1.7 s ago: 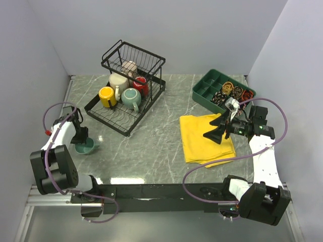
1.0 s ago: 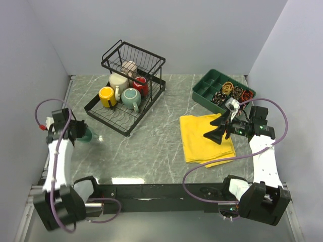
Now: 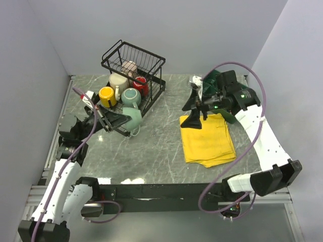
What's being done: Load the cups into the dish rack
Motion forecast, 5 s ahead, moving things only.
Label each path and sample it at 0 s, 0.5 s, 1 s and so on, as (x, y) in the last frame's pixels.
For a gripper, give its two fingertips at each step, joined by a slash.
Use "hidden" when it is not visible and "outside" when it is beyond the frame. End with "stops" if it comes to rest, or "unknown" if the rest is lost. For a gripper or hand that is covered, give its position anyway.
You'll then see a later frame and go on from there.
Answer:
small pale green cup: (132, 119) (149, 123) (153, 125) (155, 125) (157, 124) (157, 123) (166, 117) (175, 113) stops
robot's left gripper: (130, 117)/(130, 117) (146, 122)/(146, 122) (149, 122)/(149, 122) (152, 125)/(152, 125) (155, 123)/(155, 123) (156, 121)/(156, 121) (151, 112)/(153, 112) (141, 118)/(152, 135) (152, 117)/(162, 134) (161, 118)/(168, 134) (163, 115)/(170, 130)
robot's right gripper: (180, 126)/(182, 110) (159, 114)/(168, 108) (169, 125)/(173, 106) (158, 126)/(163, 111) (153, 129)/(159, 120) (153, 128)/(157, 121) (164, 120)/(167, 116) (171, 115)/(177, 114) (172, 117)/(180, 120) (170, 112)/(178, 118) (171, 113)/(177, 120)

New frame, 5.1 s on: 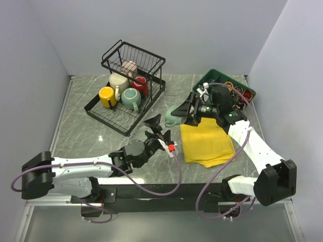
small pale green cup: (176, 116) (179, 116) (178, 120) (175, 122) (174, 122) (174, 121) (173, 121) (167, 122) (157, 119) (133, 116) (120, 111)
robot's left gripper: (161, 115)/(170, 130) (158, 114)/(169, 132) (161, 121)/(167, 140) (166, 125)/(169, 143) (169, 122)/(172, 135) (171, 124)/(171, 127) (170, 125)/(170, 126) (164, 126)/(164, 127) (154, 123)/(155, 123) (127, 120)/(128, 120) (116, 114)/(117, 114)
robot's right gripper: (172, 113)/(178, 121) (175, 113)/(181, 122) (174, 116)/(180, 125) (171, 117)/(177, 127) (171, 118)/(176, 128) (171, 117)/(176, 128) (171, 117)/(175, 128) (169, 120)/(174, 130) (170, 124)/(175, 134) (181, 130)/(182, 124) (197, 138)/(199, 127)

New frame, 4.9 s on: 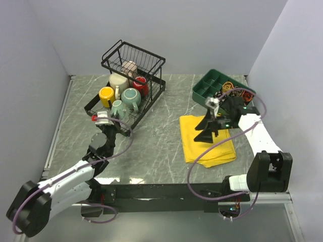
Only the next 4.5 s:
small pale green cup: (120, 110) (120, 113) (122, 113) (123, 114) (123, 115) (125, 117) stops
robot's left gripper: (116, 113)/(117, 113) (117, 114)/(118, 114) (118, 114)/(119, 114) (119, 115)/(120, 115) (120, 115)/(120, 115) (118, 117)/(125, 115) (106, 111)/(122, 107) (97, 114)/(114, 111) (89, 118)/(107, 115) (85, 120)/(103, 117)
robot's right gripper: (194, 139)/(195, 129) (199, 138)/(200, 127) (200, 137)/(200, 126) (200, 137)/(201, 126) (201, 137)/(201, 126) (201, 137)/(201, 126) (203, 136)/(205, 124) (218, 124)/(228, 114) (236, 110)/(258, 108) (249, 106)/(272, 111)

